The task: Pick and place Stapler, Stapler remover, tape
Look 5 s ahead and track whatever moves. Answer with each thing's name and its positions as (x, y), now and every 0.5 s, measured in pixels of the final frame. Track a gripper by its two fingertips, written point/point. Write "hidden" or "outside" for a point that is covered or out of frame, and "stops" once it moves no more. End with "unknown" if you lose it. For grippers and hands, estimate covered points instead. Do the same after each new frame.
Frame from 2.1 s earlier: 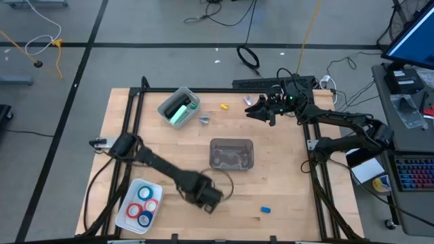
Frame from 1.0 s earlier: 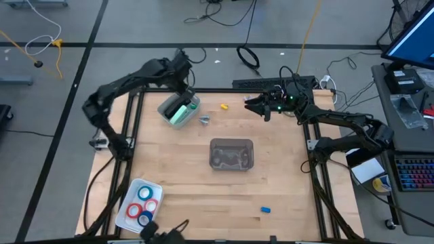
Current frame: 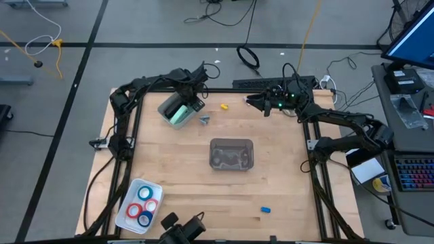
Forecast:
robot's left gripper: (189, 101)/(192, 103) (189, 99)/(193, 104) (190, 82)/(196, 88) (183, 64)/(190, 71) (183, 61)/(190, 68) (183, 61)/(190, 68) (183, 61)/(190, 68) (186, 64)/(192, 71) (187, 64)/(192, 71) stops
robot's right gripper: (247, 100)/(247, 97) (247, 98)/(247, 94) (237, 93)/(239, 88) (226, 99)/(228, 95) (220, 96)/(224, 92) (219, 103)/(223, 100) (219, 103)/(224, 100) (222, 102)/(227, 100) (222, 104)/(227, 101) (221, 109)/(226, 106) (225, 114)/(229, 111)

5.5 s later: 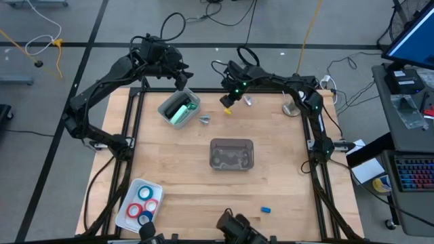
small yellow stapler: (227, 110) hidden hidden hidden hidden hidden (221, 83) (221, 82) (221, 82) hidden hidden
robot's left gripper: (188, 66)/(193, 74) (188, 66)/(193, 74) (188, 66)/(194, 74) (188, 67)/(194, 74) (193, 73)/(197, 82) (203, 81)/(206, 88) (218, 76)/(219, 83) (220, 77)/(222, 83) (224, 81)/(224, 83) (220, 82)/(221, 84) (192, 88)/(194, 90)
robot's right gripper: (224, 106)/(228, 104) (224, 111)/(228, 107) (227, 116)/(230, 112) (228, 114)/(230, 113) (225, 112)/(226, 111) (223, 90)/(224, 88) (223, 87)/(223, 86) (222, 88)/(222, 86) (222, 89)/(222, 88) (225, 93)/(224, 89) (231, 96)/(232, 89)

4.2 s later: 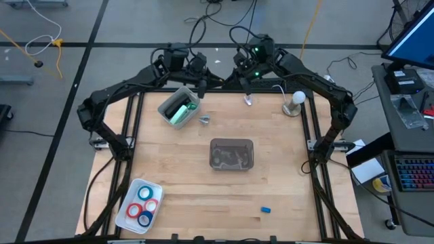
small yellow stapler: (221, 82) hidden hidden (191, 107) (191, 109) (191, 110) (191, 110) (191, 110) (191, 110) (191, 110) hidden
robot's left gripper: (224, 81)/(224, 82) (211, 82)/(212, 83) (192, 95)/(193, 96) (192, 106)/(193, 107) (190, 106)/(194, 108) (188, 95)/(194, 98) (204, 77)/(209, 82) (214, 79)/(219, 83) (214, 79)/(218, 84) (210, 84)/(214, 90) (219, 101)/(222, 109)
robot's right gripper: (222, 90)/(222, 87) (229, 96)/(230, 91) (231, 96)/(232, 89) (231, 96)/(232, 89) (231, 95)/(232, 89) (235, 94)/(238, 88) (237, 96)/(242, 93) (221, 100)/(226, 96) (229, 112)/(231, 107) (261, 139)/(260, 132) (275, 163)/(274, 154)

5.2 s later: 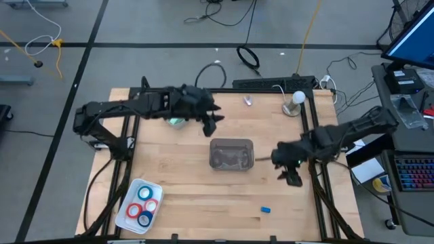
small blue stapler: (266, 209) (266, 209) (266, 209) (266, 209) (266, 209) (261, 197) (251, 171) (241, 144) (239, 131) stops
robot's left gripper: (222, 109)/(225, 117) (217, 136)/(222, 144) (214, 147)/(220, 155) (214, 152)/(219, 160) (213, 154)/(218, 163) (213, 154)/(218, 163) (215, 150)/(220, 158) (227, 134)/(232, 141) (233, 127)/(237, 132) (241, 129)/(245, 134) (243, 129)/(244, 131)
robot's right gripper: (278, 178)/(276, 169) (279, 202)/(275, 193) (273, 212)/(269, 203) (268, 214)/(266, 205) (266, 214)/(265, 206) (269, 210)/(268, 208) (258, 185)/(258, 183) (241, 146)/(240, 144) (239, 135)/(238, 133) stops

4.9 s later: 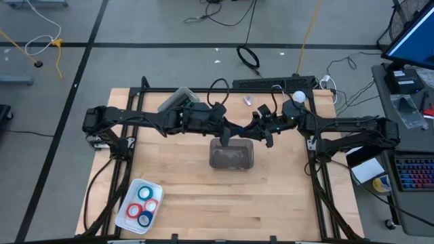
small blue stapler: (239, 129) hidden hidden hidden (191, 103) stops
robot's left gripper: (243, 129)/(244, 131) (240, 125)/(241, 126) (204, 109)/(206, 110) (187, 98)/(190, 98) (192, 100)/(194, 100) (191, 100)/(193, 101) (190, 97)/(195, 100) (188, 78)/(194, 80) (186, 75)/(191, 77) (189, 69)/(195, 72) (195, 70)/(200, 74)
robot's right gripper: (239, 133)/(239, 131) (239, 136)/(238, 132) (240, 132)/(240, 127) (243, 115)/(244, 110) (245, 106)/(247, 103) (246, 103)/(248, 100) (246, 102)/(248, 99) (238, 95)/(243, 91) (240, 95)/(246, 92) (242, 100)/(248, 97) (242, 100)/(246, 98)

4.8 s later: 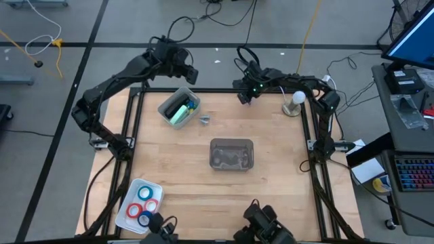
robot's left gripper: (193, 68)/(198, 71) (196, 71)/(201, 75) (198, 76)/(203, 80) (198, 77)/(203, 81) (198, 76)/(203, 81) (198, 76)/(203, 81) (199, 75)/(204, 79) (198, 74)/(203, 78) (200, 71)/(205, 75) stops
robot's right gripper: (243, 99)/(248, 97) (243, 100)/(246, 98) (241, 108)/(245, 107) (244, 107)/(244, 107) (249, 99)/(249, 99) (246, 98)/(248, 97) (245, 96)/(249, 93) (256, 96)/(258, 92) (247, 93)/(251, 90) (247, 97)/(251, 95) (247, 100)/(251, 98)

